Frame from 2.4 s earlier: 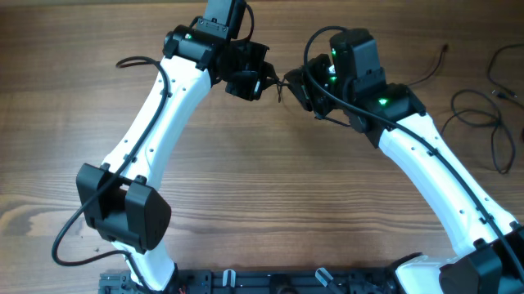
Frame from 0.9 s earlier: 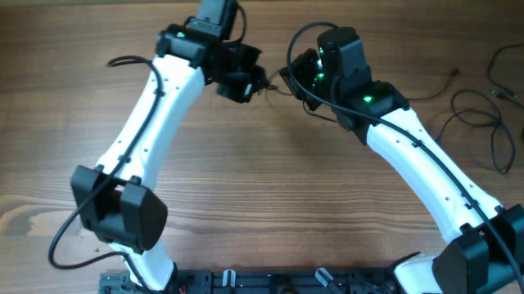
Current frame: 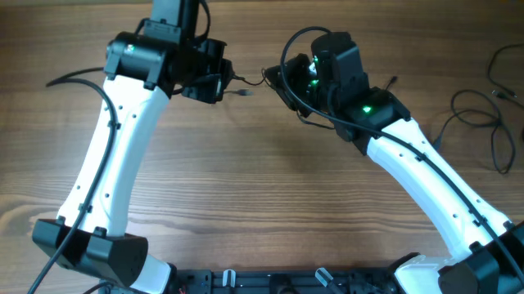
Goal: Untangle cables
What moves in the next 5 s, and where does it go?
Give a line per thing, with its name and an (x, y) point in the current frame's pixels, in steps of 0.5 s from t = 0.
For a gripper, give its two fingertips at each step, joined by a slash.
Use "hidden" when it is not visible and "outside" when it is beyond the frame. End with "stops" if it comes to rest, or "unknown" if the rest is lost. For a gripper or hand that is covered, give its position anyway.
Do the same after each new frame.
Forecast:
thin black USB cable: (296, 92) (296, 94) (296, 95) (295, 95) (294, 96) (293, 96) (293, 96) (292, 96) (291, 96) (290, 96) (286, 96)
robot's left gripper: (232, 75)/(232, 75) (237, 78)/(237, 78) (238, 79)/(238, 78) (236, 78)/(236, 78) (226, 74)/(226, 74) (226, 70)/(226, 70) (225, 69)/(225, 69) (224, 67)/(224, 67) (222, 66)/(222, 66) (223, 68)/(223, 68) (227, 70)/(227, 70)
robot's right gripper: (267, 73)/(272, 81) (260, 77)/(265, 86) (259, 82)/(262, 89) (247, 71)/(249, 78) (246, 72)/(248, 80) (242, 76)/(243, 85) (241, 72)/(241, 82) (232, 74)/(232, 84) (235, 68)/(235, 79) (238, 66)/(238, 77) (239, 70)/(239, 72)

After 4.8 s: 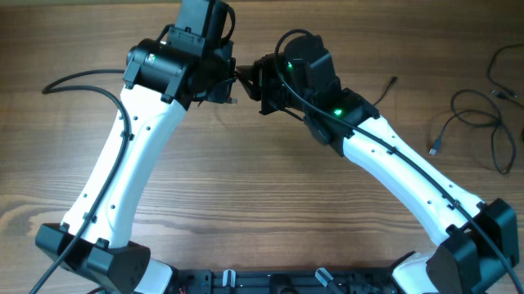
thin black USB cable: (290, 96) (280, 97) (271, 98) (264, 100) stops
robot's left gripper: (226, 69)/(226, 69) (228, 71)/(228, 71) (172, 76)/(172, 75) (214, 73)/(214, 73) (218, 74)/(218, 74) (218, 72)/(218, 72) (225, 67)/(225, 67) (227, 68)/(227, 68) stops
robot's right gripper: (239, 69)/(238, 73) (239, 73)/(239, 73) (254, 63)/(254, 63) (237, 66)/(238, 70) (233, 64)/(234, 75) (232, 68)/(233, 74) (232, 73)/(233, 80) (233, 70)/(234, 80) (234, 72)/(235, 81) (227, 78)/(229, 87) (227, 74)/(230, 87)

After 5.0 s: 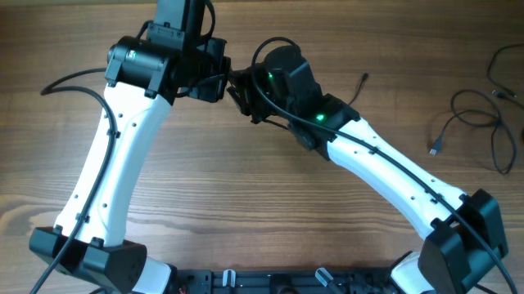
robot's left gripper: (229, 70)/(229, 70) (229, 71)/(229, 71) (227, 71)/(227, 71) (215, 69)/(215, 69) (215, 70)/(215, 70) (158, 88)/(158, 88) (183, 64)/(200, 52) (230, 70)/(260, 77) (229, 63)/(258, 72) (222, 65)/(251, 66) (226, 70)/(250, 71)
robot's right gripper: (227, 74)/(230, 87) (234, 68)/(236, 80) (227, 67)/(229, 78) (222, 64)/(223, 71) (219, 71)/(219, 71) (248, 59)/(249, 60) (258, 57)/(258, 57) (258, 61)/(258, 61) stops

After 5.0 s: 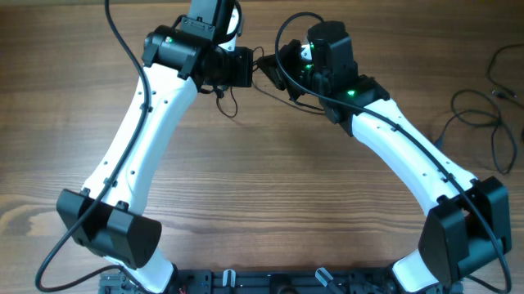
thin black USB cable: (272, 93) (272, 93) (269, 88) (266, 97) (264, 105) (267, 107) (265, 105) (267, 102) (263, 103) (252, 96) (251, 96)
robot's left gripper: (226, 70)/(250, 71) (235, 73)/(243, 73) (227, 76)/(227, 76) (151, 68)/(151, 68) (237, 80)/(237, 80) (248, 85)/(248, 85) (229, 80)/(229, 80) (245, 82)/(245, 82) (244, 89)/(244, 89) (223, 63)/(223, 64) (224, 66)/(224, 66)
robot's right gripper: (259, 62)/(259, 62) (259, 61)/(259, 62) (256, 63)/(256, 64) (283, 42)/(286, 51) (242, 65)/(245, 73) (244, 53)/(248, 62) (249, 54)/(254, 65) (250, 55)/(255, 66) (259, 69)/(264, 79) (251, 60)/(254, 69) (239, 49)/(243, 58)

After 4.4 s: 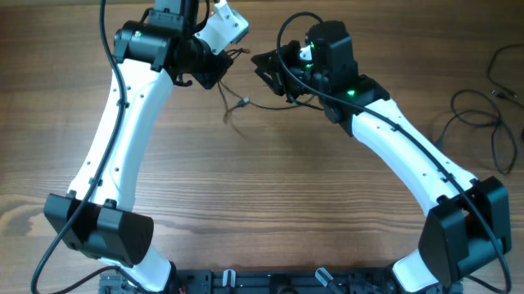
robot's right gripper: (253, 60)/(256, 69) (242, 48)/(245, 57) (235, 59)/(239, 67) (239, 56)/(243, 64) (230, 57)/(234, 63) (244, 64)/(244, 64) (334, 29)/(335, 29) (250, 58)/(254, 62) (236, 46)/(242, 52) (232, 53)/(236, 56) (235, 49)/(236, 49)

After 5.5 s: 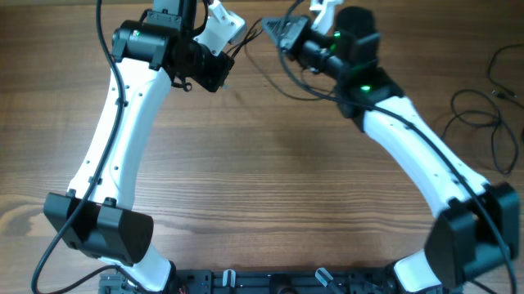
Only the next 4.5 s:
thin black USB cable: (267, 72) (312, 72) (317, 88) (323, 101) (322, 102) (316, 100) (310, 99) (309, 104) (313, 108) (315, 110)
robot's left gripper: (226, 69)/(226, 69) (229, 48)/(229, 48) (276, 69)/(298, 54) (292, 79)/(300, 58) (281, 80)/(287, 70) (289, 57)/(310, 83) (310, 51)/(324, 75) (303, 58)/(318, 81) (273, 42)/(314, 60) (268, 56)/(311, 66)
robot's right gripper: (268, 19)/(268, 19) outside (348, 37)/(348, 38) (337, 67)/(337, 67) (338, 64)/(339, 64) (328, 44)/(328, 44) (326, 48)/(326, 48) (333, 28)/(346, 63) (370, 91)/(390, 129) (345, 108)/(360, 136)

